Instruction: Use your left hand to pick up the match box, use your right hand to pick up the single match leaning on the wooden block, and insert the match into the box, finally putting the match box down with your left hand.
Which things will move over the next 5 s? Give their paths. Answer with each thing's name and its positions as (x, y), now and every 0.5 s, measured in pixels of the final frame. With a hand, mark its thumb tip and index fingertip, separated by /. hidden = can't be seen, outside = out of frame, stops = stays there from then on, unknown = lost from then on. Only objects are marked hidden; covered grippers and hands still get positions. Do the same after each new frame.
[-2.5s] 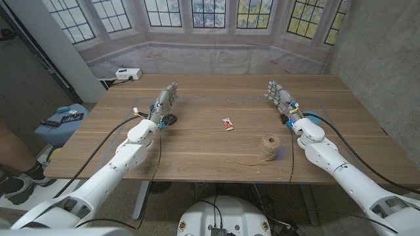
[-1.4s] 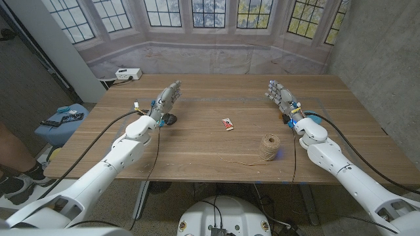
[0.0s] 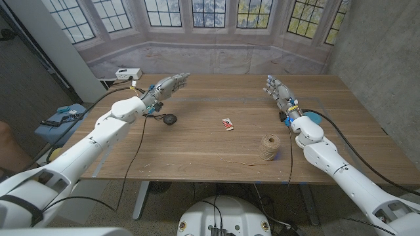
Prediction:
left robot hand: (186, 79)/(190, 73) (194, 79)/(199, 73) (201, 79)/(206, 75) (206, 81)/(211, 76) (210, 83)/(215, 77) (213, 85)/(218, 79) (215, 88)/(222, 81) (216, 92)/(224, 84) (216, 97)/(226, 88) (214, 100)/(227, 90) (213, 102)/(227, 92)
right robot hand: (264, 88)/(268, 77) (265, 87)/(270, 75) (268, 87)/(273, 75) (272, 87)/(277, 75) (275, 88)/(280, 75) (278, 88)/(283, 76) (279, 88)/(285, 76) (281, 88)/(287, 76) stops

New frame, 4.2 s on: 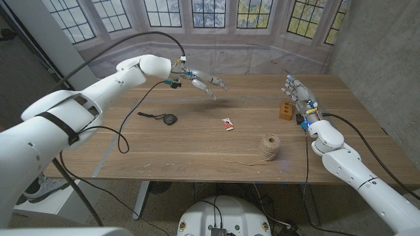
left robot hand: (215, 99)/(227, 89) (214, 101)/(227, 91) (212, 103)/(227, 93) (209, 105)/(225, 96) (207, 107)/(226, 98) (207, 107)/(228, 99) (209, 108)/(230, 99) (211, 110)/(232, 102) (213, 112)/(234, 104) (215, 113)/(236, 107) (216, 115)/(235, 110)
right robot hand: (282, 89)/(287, 77) (283, 89)/(288, 78) (283, 90)/(289, 78) (284, 90)/(290, 78) (285, 91)/(291, 79) (285, 92)/(291, 80) (285, 93)/(291, 82) stops

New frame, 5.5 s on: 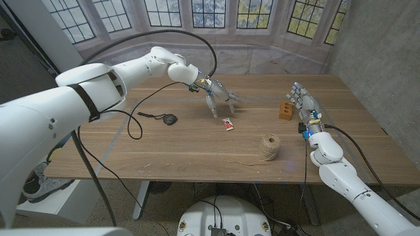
left robot hand: (216, 117)/(233, 113) (217, 119)/(234, 113) (218, 119)/(235, 114) (218, 120)/(235, 115) (219, 122)/(235, 117) (220, 123)/(236, 117) (221, 123)/(237, 117) (221, 124)/(237, 119) stops

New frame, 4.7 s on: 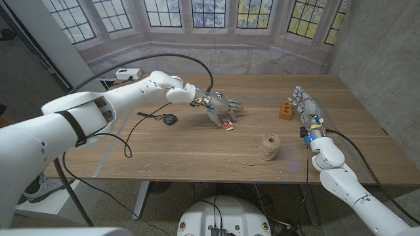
robot's right hand: (298, 87) (297, 87) (297, 86) (297, 87) (296, 88) (296, 89) (294, 89) (293, 90) stops

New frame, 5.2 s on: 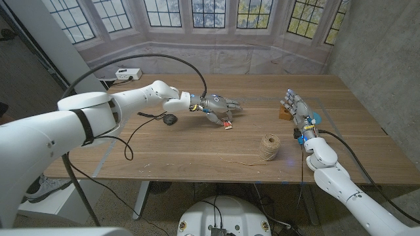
red and white match box: (226, 123) (226, 123) (226, 123) (227, 123) (227, 123) (227, 122) (226, 121) (227, 119) (228, 118) (229, 116) (232, 114)
left robot hand: (222, 125)/(231, 121) (222, 125)/(231, 121) (222, 124)/(231, 121) (223, 125)/(232, 121) (223, 125)/(232, 121) (223, 123)/(232, 119) (223, 122)/(231, 118) (223, 120)/(231, 116) (224, 119)/(232, 115) (226, 117)/(233, 113) (228, 116)/(235, 110)

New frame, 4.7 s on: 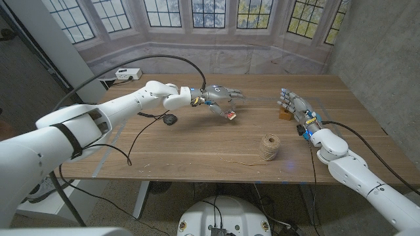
red and white match box: (230, 115) (232, 113) (234, 111) (240, 109) (243, 108) (246, 108) (249, 108) (252, 108) (255, 108) stops
left robot hand: (226, 117)/(234, 111) (228, 115)/(235, 109) (230, 113)/(237, 108) (235, 111)/(241, 106) (240, 111)/(245, 104) (242, 111)/(248, 104) (245, 111)/(252, 104) (248, 111)/(255, 104) (251, 111)/(258, 104) stops
right robot hand: (278, 102)/(281, 92) (280, 101)/(283, 91) (283, 100)/(284, 90) (287, 100)/(287, 91) (290, 101)/(289, 92) (291, 100)/(290, 94) (292, 99)/(291, 95) (294, 99)/(292, 97) (295, 101)/(293, 98) stops

